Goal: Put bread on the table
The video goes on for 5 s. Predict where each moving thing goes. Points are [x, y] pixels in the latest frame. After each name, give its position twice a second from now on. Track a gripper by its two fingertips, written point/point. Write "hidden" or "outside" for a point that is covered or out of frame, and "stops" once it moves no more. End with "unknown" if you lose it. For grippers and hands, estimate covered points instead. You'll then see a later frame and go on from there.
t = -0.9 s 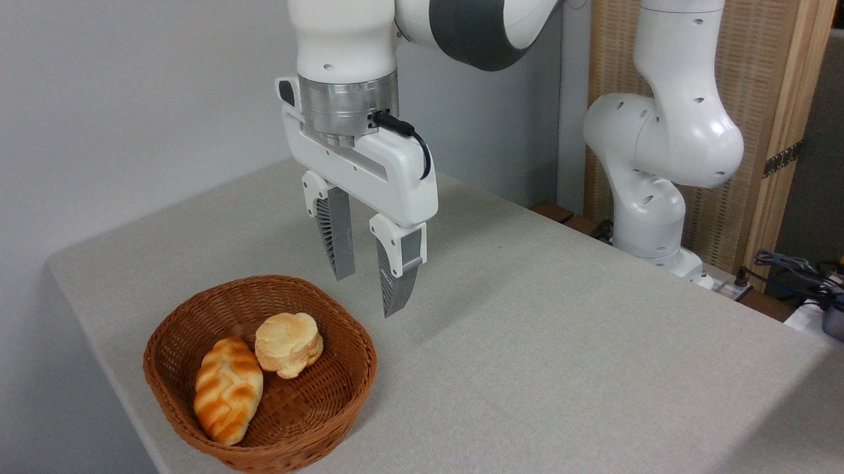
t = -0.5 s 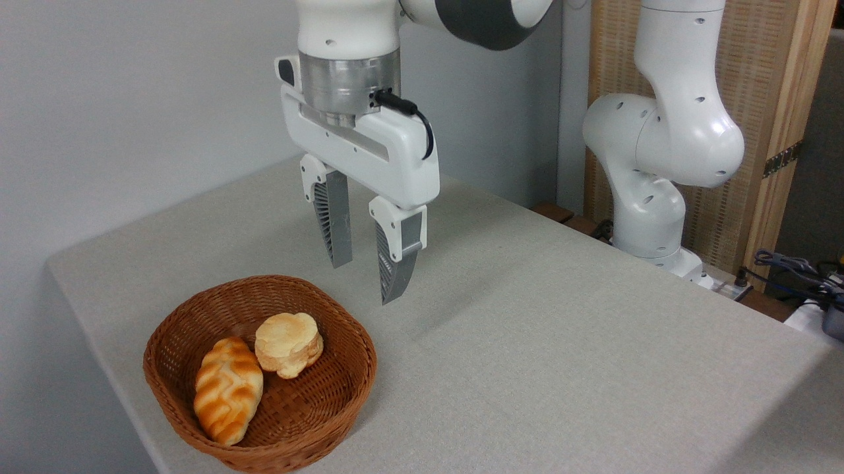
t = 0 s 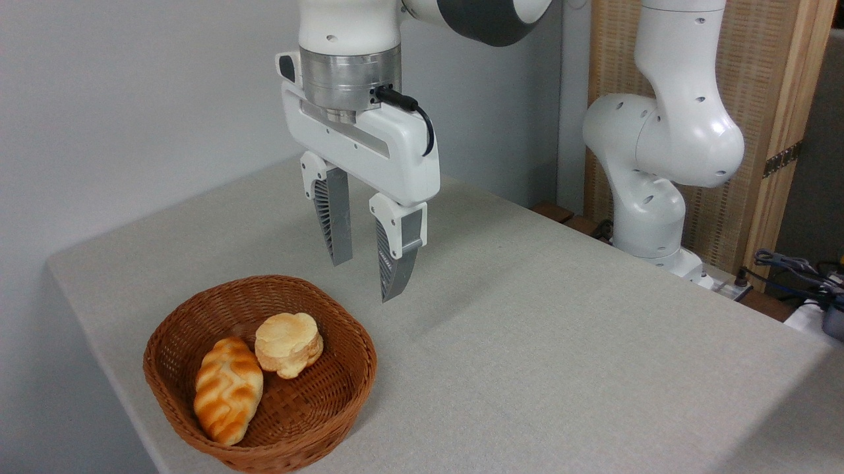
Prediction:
round knotted bread roll: [289, 344] [289, 344] [289, 344] [289, 344] [288, 343] [286, 340] [284, 336] [282, 335] [281, 334] [276, 321] [330, 279]
robot gripper: [342, 262]/[390, 299] [335, 261]/[380, 299] [304, 272]/[341, 310] [298, 285]/[329, 325] [287, 302]/[315, 340] [282, 309]/[309, 346] [278, 316]/[302, 353] [280, 320]/[298, 349] [283, 324]/[295, 342] [278, 309]/[290, 327] [331, 267]/[346, 284]

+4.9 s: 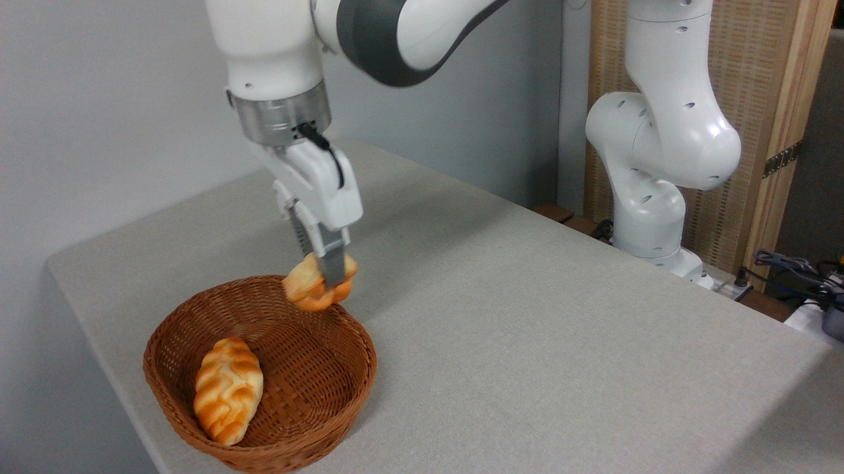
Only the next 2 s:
round knotted bread roll: [319, 282] [376, 270] [390, 287] [388, 292] [385, 298]
robot gripper: [320, 269]/[335, 286] [373, 262]/[390, 276] [380, 269]/[397, 283] [359, 253]/[384, 277] [338, 238]/[371, 271]

